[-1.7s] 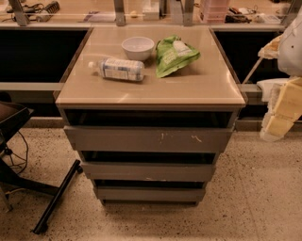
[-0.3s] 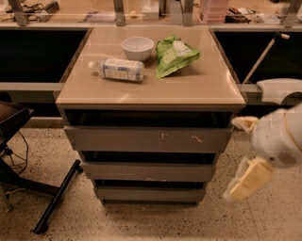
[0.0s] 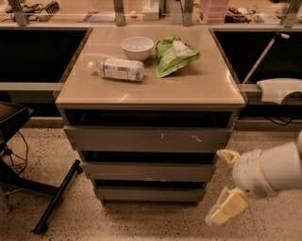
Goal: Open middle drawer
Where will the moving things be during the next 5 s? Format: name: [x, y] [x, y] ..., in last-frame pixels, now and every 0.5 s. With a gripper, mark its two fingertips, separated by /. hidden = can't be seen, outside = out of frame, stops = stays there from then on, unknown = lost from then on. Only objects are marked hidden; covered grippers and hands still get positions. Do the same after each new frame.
robot gripper: [218, 153]/[209, 222] [210, 169]/[199, 230] [207, 168]/[194, 224] [205, 158]/[190, 211] [196, 149]/[181, 201] [191, 155]/[176, 203] [185, 161]/[171, 204] [183, 169]/[169, 210] [182, 166]/[166, 206] [182, 160]/[164, 199] [183, 157]/[162, 197]

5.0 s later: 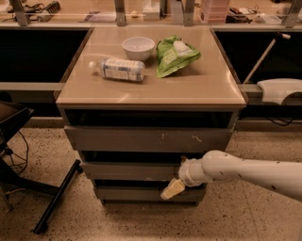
grey drawer: [149, 166] [149, 166] [149, 166] [149, 166] [149, 166] [149, 167] [148, 168] [148, 170] [148, 172] [148, 173] [148, 175]
robot gripper: [183, 157]/[162, 197] [180, 154]/[161, 188] [180, 153]/[160, 185] [180, 154]/[156, 184] [180, 154]/[154, 183] [174, 158]/[158, 175] [170, 161]/[159, 174] [168, 166]/[159, 178] [166, 171]/[159, 181] [167, 174]/[160, 184] [169, 176]/[161, 186]

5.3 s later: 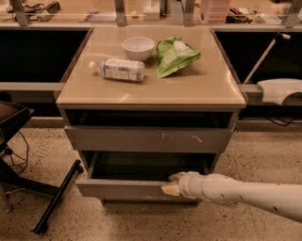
grey drawer: [148, 176] [148, 176] [147, 177] [146, 179] [146, 180] [146, 183] [146, 184] [145, 185] [146, 185] [145, 187] [145, 188]
robot gripper: [169, 178]/[162, 188] [169, 178]/[162, 188] [169, 181]/[162, 190] [168, 185]/[161, 194] [168, 188]/[161, 198] [169, 193]/[162, 203] [169, 195]/[163, 205] [169, 198]/[163, 208] [169, 199]/[164, 209] [169, 202]/[164, 213] [169, 205]/[164, 216]

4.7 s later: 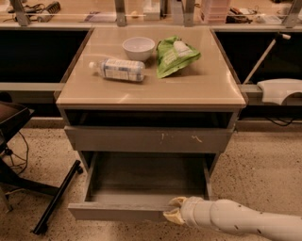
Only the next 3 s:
robot gripper: [169, 203]/[164, 214] [169, 206]/[164, 217] [170, 209]/[164, 220] [170, 211]/[165, 222] [171, 210]/[165, 221] [178, 203]/[164, 227] [185, 195]/[163, 233]

